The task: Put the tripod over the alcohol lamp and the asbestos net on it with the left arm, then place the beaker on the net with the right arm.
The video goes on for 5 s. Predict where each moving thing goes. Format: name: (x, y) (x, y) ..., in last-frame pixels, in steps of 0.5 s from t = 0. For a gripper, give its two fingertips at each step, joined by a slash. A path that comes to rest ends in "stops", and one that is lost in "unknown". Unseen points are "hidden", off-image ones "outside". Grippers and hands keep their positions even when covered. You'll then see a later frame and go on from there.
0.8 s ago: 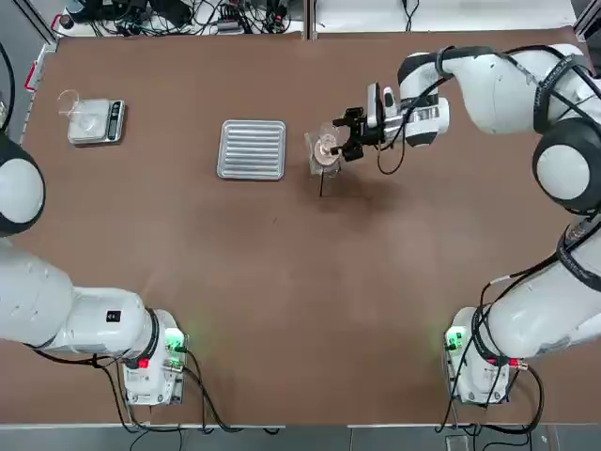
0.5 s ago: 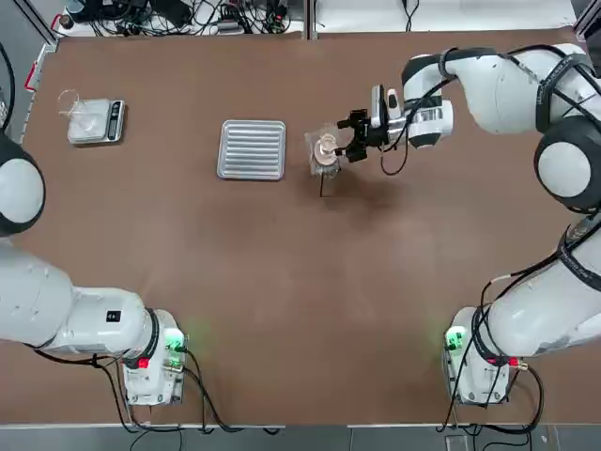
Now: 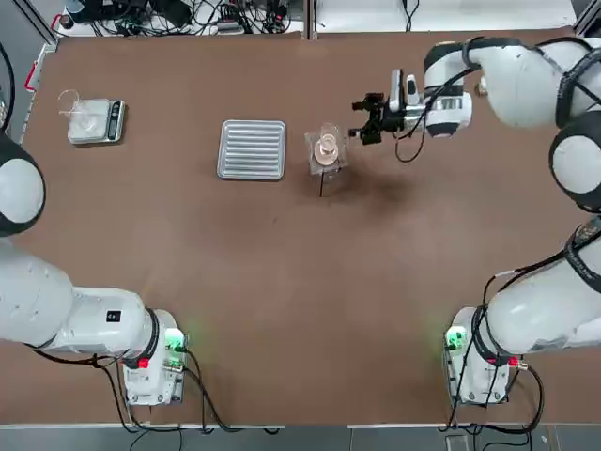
right gripper: (353, 106)/(349, 133) (378, 75)/(374, 104) (409, 31)/(401, 58) (430, 10)/(419, 33) (437, 2)/(425, 12) outside outside outside outside outside outside

